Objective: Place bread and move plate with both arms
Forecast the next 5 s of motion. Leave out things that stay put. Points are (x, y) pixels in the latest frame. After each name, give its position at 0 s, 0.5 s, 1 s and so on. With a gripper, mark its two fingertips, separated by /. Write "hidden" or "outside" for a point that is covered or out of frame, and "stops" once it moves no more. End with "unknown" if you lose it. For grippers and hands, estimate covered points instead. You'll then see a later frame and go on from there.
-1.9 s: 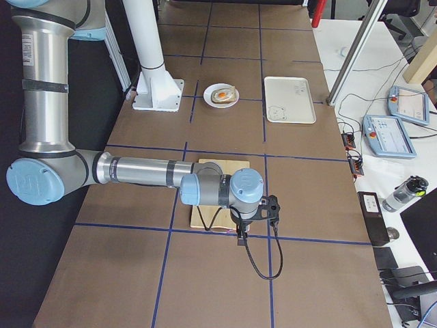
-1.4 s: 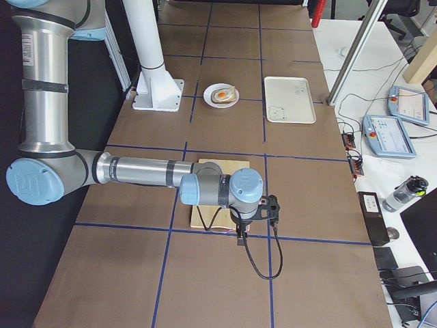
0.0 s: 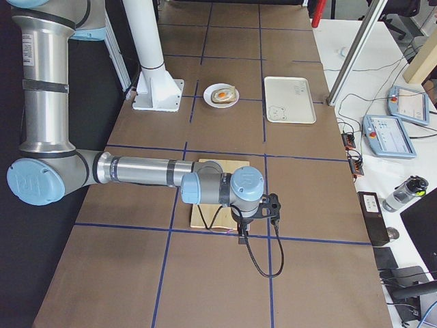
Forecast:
robot's right gripper: (242, 212)/(243, 237) (250, 207)/(253, 232) (249, 204)/(249, 228) (241, 190)/(240, 212) (234, 187)/(232, 207) (231, 190)/(229, 203) (228, 193)/(227, 203) (225, 197)/(224, 206) stops

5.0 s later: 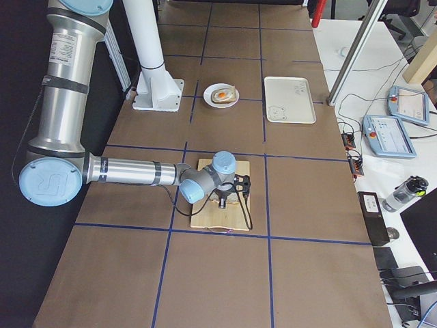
plain bread slice: (225, 196) (225, 196) (228, 179) (232, 152) (232, 119) (233, 86) (231, 82) (227, 88) (224, 92) stops
robot's right gripper: (223, 200)/(223, 204) (224, 202)/(224, 203) (227, 188)/(227, 189) (237, 155)/(237, 156) (249, 102)/(249, 103) (234, 81)/(234, 81) (221, 86)/(221, 87) (221, 93)/(220, 93) (221, 96)/(220, 97) (222, 91)/(221, 99) (230, 87)/(227, 102)

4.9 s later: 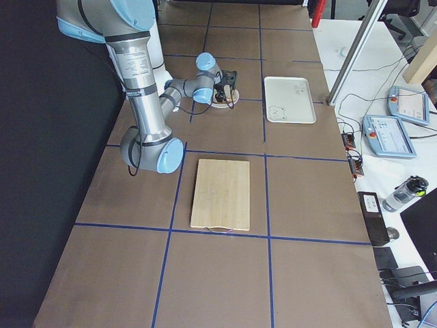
robot's left gripper: outside (255, 0)/(253, 5) (253, 21)/(254, 23) (249, 37)/(252, 37) (239, 53)/(244, 50) (230, 66)/(234, 64) (221, 77)/(224, 75) (218, 82)/(221, 81) (219, 87)/(222, 86) stops
robot's right gripper: (227, 86)/(224, 101) (236, 95)/(234, 108) (243, 114)/(245, 127) (244, 140)/(249, 155) (243, 156)/(246, 174) (244, 163)/(246, 183) (245, 176)/(247, 197) stops

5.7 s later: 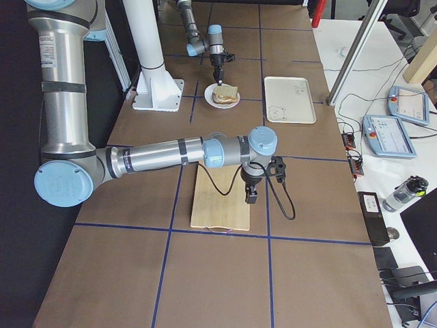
plain bread slice: (225, 92) (227, 90) (228, 88) (241, 87) (266, 85) (284, 84) (287, 87) (290, 89) stops
round white plate: (222, 96) (223, 94) (224, 92) (237, 90) (261, 89) (280, 89) (283, 92) (287, 94) stops
toast with fried egg: (225, 96) (226, 94) (227, 92) (240, 91) (264, 89) (282, 89) (285, 91) (289, 94) stops
robot's left gripper: (220, 88)/(220, 88) (219, 85)/(219, 85) (219, 83)/(219, 82) (229, 79)/(229, 78) (254, 79)/(254, 79) (275, 85)/(275, 85) (278, 89)/(279, 89) (280, 87)/(282, 86) (274, 69)/(283, 65) (274, 33)/(280, 32) (276, 6)/(279, 9)

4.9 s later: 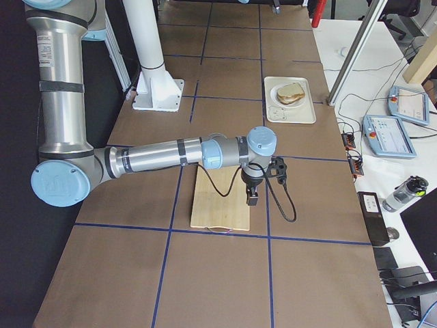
robot's left gripper: (275, 13)/(279, 14) outside/(275, 3) outside outside/(250, 3) outside/(240, 3) outside/(238, 2) stops
robot's right gripper: (247, 181)/(249, 202) (248, 181)/(251, 203) (249, 185)/(251, 207) (247, 191)/(248, 214) (246, 195)/(246, 218) (246, 197)/(246, 220) (247, 202)/(246, 225) (237, 211)/(235, 235) (229, 213)/(226, 237) stops

